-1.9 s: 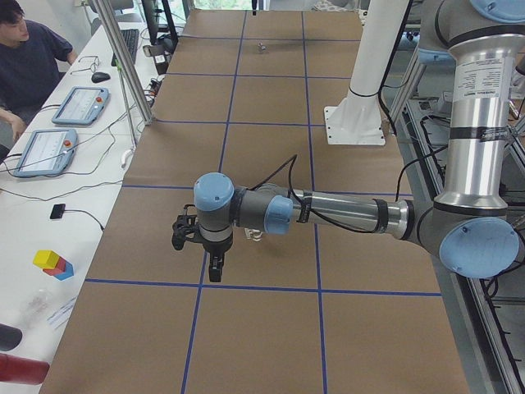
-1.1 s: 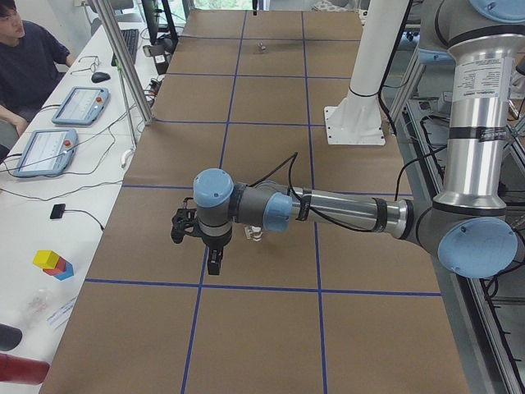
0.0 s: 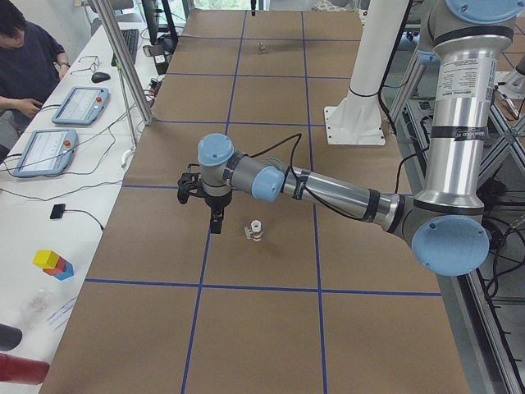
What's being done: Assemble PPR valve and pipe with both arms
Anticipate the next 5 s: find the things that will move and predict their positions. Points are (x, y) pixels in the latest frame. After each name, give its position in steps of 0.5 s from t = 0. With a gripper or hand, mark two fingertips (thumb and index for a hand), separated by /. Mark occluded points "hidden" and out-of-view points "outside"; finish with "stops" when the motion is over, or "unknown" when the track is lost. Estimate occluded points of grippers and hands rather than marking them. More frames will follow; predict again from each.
white and brass PPR valve: (255, 231) (255, 231) (255, 231) (255, 231) (255, 231) (255, 231) (255, 231) (255, 231) (254, 229) (254, 228) (246, 202)
hand on the left: (41, 103)/(40, 111) (36, 84)/(38, 86) (31, 65)/(37, 64) (31, 63)/(38, 59) (31, 64)/(38, 60) (31, 64)/(38, 61) (31, 66)/(38, 65) (31, 68)/(39, 70) (24, 64)/(26, 62) (17, 61)/(13, 54) (25, 61)/(24, 57)
hand on the right: (60, 76)/(62, 80) (50, 64)/(50, 72) (40, 54)/(39, 65) (38, 51)/(38, 62) (39, 51)/(39, 63) (40, 52)/(40, 63) (43, 54)/(43, 65) (45, 57)/(46, 67) (45, 50)/(45, 53) (46, 44)/(44, 39) (46, 48)/(45, 47)
robot's left gripper: (218, 232)/(221, 207) (233, 225)/(231, 202) (243, 229)/(239, 208) (253, 235)/(248, 214) (258, 235)/(253, 215) (256, 238)/(252, 218) (255, 238)/(251, 219) (255, 237)/(252, 221) (255, 236)/(253, 223) (254, 232)/(252, 222) (251, 217)/(250, 208)

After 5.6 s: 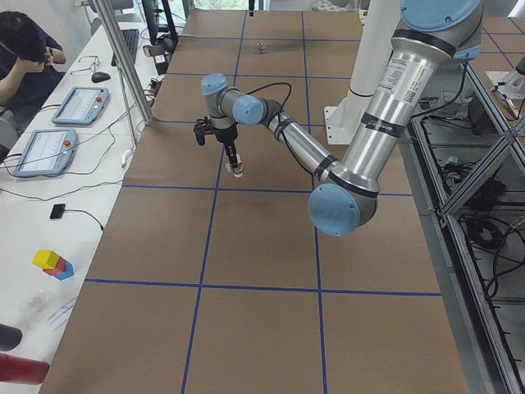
white and brass PPR valve: (235, 167) (229, 143) (226, 125) (228, 119) (230, 113) (232, 113) stops
hand on the left: (37, 63)/(43, 63) (27, 63)/(35, 68) (24, 62)/(33, 70) (30, 63)/(40, 68) (36, 63)/(48, 66) (38, 67)/(51, 72) (41, 73)/(53, 81) (69, 69)/(76, 77) (73, 60)/(77, 66) (44, 43)/(48, 45) (14, 27)/(18, 23)
hand on the right: (46, 55)/(45, 63) (47, 54)/(47, 61) (48, 55)/(46, 62) (46, 61)/(42, 68) (45, 66)/(38, 74) (41, 69)/(31, 75) (38, 69)/(26, 74) (71, 62)/(70, 67) (80, 51)/(83, 54) (55, 35)/(55, 34) (30, 19)/(26, 13)
robot's left gripper: (235, 169)/(233, 161) (228, 138)/(226, 131) (225, 121)/(222, 116) (229, 113)/(226, 108) (230, 114)/(228, 109) (233, 115)/(231, 110) (234, 116)/(232, 111) (234, 116)/(232, 111) (236, 116)/(233, 111) (236, 117)/(233, 112) (237, 116)/(232, 105)

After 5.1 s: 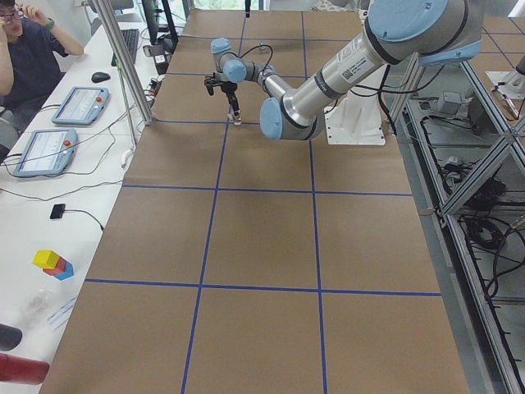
hand on the left: (6, 22)/(10, 17) (26, 49)/(30, 48) (46, 75)/(51, 79) (46, 95)/(49, 100) (45, 101)/(46, 106) stops
hand on the right: (23, 15)/(18, 7) (30, 12)/(25, 6) (37, 10)/(32, 4) (45, 9)/(39, 3) (44, 14)/(36, 12) (39, 23)/(30, 23) (34, 30)/(24, 34) stops
robot's left gripper: (236, 115)/(232, 105) (230, 107)/(225, 96) (224, 113)/(220, 101) (223, 114)/(220, 102) stops
robot's right gripper: (249, 19)/(249, 12) (250, 18)/(251, 11) (252, 30)/(252, 22) (256, 40)/(254, 32) (258, 45)/(257, 38) (260, 47)/(258, 40) (262, 50)/(260, 43) (263, 51)/(261, 45) stops

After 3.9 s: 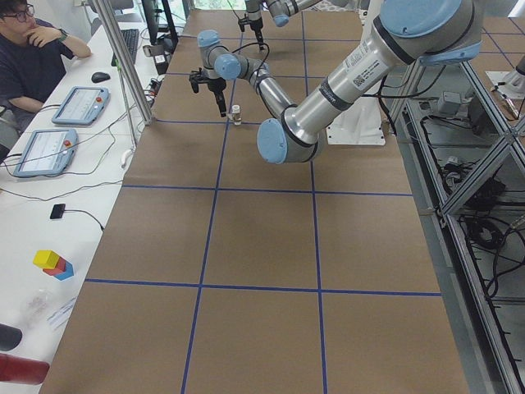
small metal pipe fitting: (262, 48) (260, 46) (259, 45) (255, 45) (245, 52) (235, 60) (230, 83) (231, 88) (231, 94) (232, 98) (233, 98)
hand on the right: (34, 30)/(24, 34) (34, 30)/(24, 34) (34, 30)/(24, 34) (32, 38)/(23, 43) (27, 67)/(22, 74) (22, 91)/(19, 100) (18, 86)/(12, 92) stops
robot's left gripper: (224, 117)/(220, 105) (224, 118)/(220, 106) (224, 118)/(220, 105) (224, 118)/(220, 105) (211, 140)/(212, 125) (208, 164)/(214, 149) (209, 169)/(215, 153) stops
robot's right gripper: (263, 51)/(261, 46) (262, 51)/(261, 47) (262, 51)/(261, 48) (255, 42)/(254, 40) (237, 37)/(237, 35) (236, 62)/(237, 60) (229, 85)/(231, 82) (230, 95)/(232, 91) (232, 103)/(234, 99) stops

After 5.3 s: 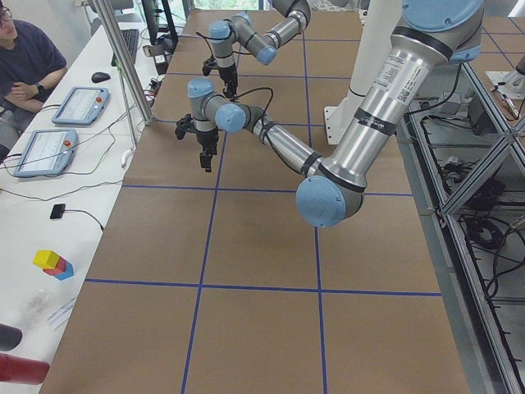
hand on the left: (38, 102)/(42, 107) (38, 102)/(42, 107) (39, 103)/(42, 108) (41, 103)/(43, 107) (38, 98)/(40, 103) (35, 93)/(37, 98) (35, 98)/(37, 104) (34, 95)/(37, 101) (30, 76)/(34, 83) (50, 71)/(56, 74) (86, 74)/(93, 72)
hand on the right: (18, 85)/(11, 91) (24, 85)/(19, 91) (29, 85)/(25, 90) outside outside (58, 76)/(61, 80) (59, 75)/(61, 80) (59, 67)/(61, 72) (57, 52)/(60, 57) (58, 52)/(60, 58) (61, 61)/(60, 67)

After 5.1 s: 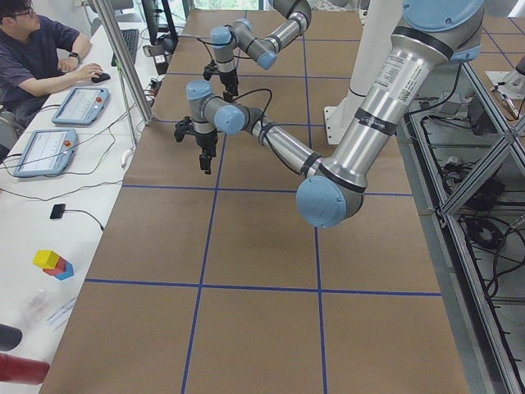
robot's left gripper: (208, 174)/(214, 158) (206, 172)/(211, 156) (195, 182)/(202, 164) (188, 218)/(197, 196) (191, 255)/(200, 230) (191, 282)/(201, 254) (188, 285)/(197, 257) (192, 284)/(201, 256) stops
robot's right gripper: (232, 109)/(236, 97) (226, 97)/(231, 86) (230, 61)/(231, 50) (235, 28)/(234, 19) (241, 23)/(240, 14) (242, 17)/(243, 9) (245, 18)/(246, 10) (247, 17)/(248, 10) (250, 11)/(252, 4) stops

